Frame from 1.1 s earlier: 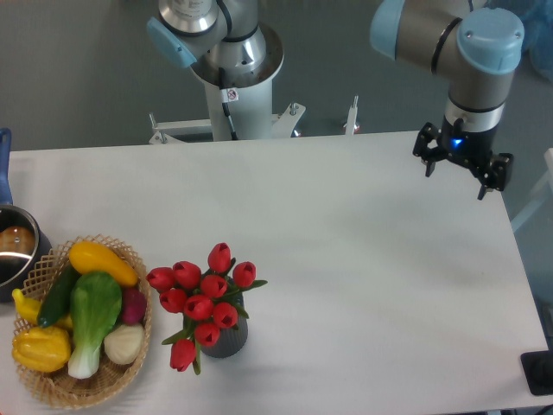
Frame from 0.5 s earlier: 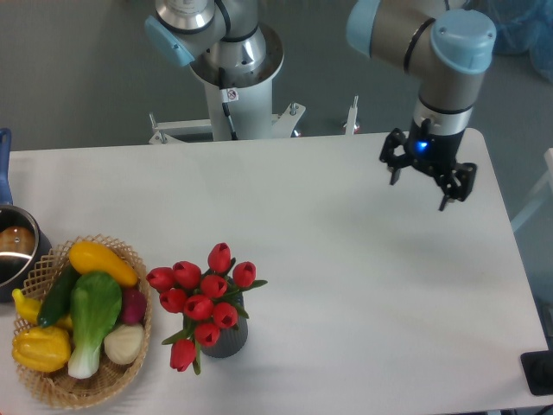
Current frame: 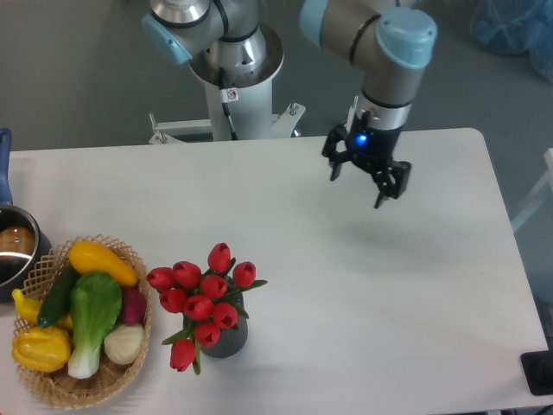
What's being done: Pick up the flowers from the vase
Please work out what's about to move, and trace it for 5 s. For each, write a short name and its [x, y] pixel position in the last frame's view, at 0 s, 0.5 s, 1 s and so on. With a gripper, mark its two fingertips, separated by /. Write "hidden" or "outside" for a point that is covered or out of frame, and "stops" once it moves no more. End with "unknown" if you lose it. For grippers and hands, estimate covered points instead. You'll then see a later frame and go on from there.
red tulip bouquet: [204, 304] [204, 304] [204, 304] [204, 304] [201, 304] [191, 303] [196, 289] [201, 274] [226, 255] [263, 231] [305, 227]
gripper: [373, 203]/[333, 178] [322, 231]/[280, 202] [263, 283]/[221, 247] [234, 299]/[195, 257] [239, 304]/[200, 263] [218, 297]/[207, 285] [215, 284]/[213, 282] [203, 263]/[201, 261] [222, 240]/[219, 237] [256, 220]/[254, 218] [290, 203]/[289, 202]

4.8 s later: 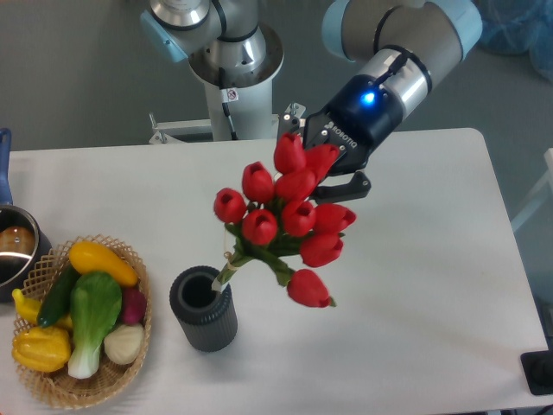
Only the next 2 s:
red tulip bouquet: [284, 218] [331, 238] [369, 257] [385, 265] [390, 264]
gripper: [271, 211]/[269, 209] [314, 213]/[314, 213] [370, 245]/[370, 245] [385, 244]/[385, 244] [378, 239]/[378, 239]

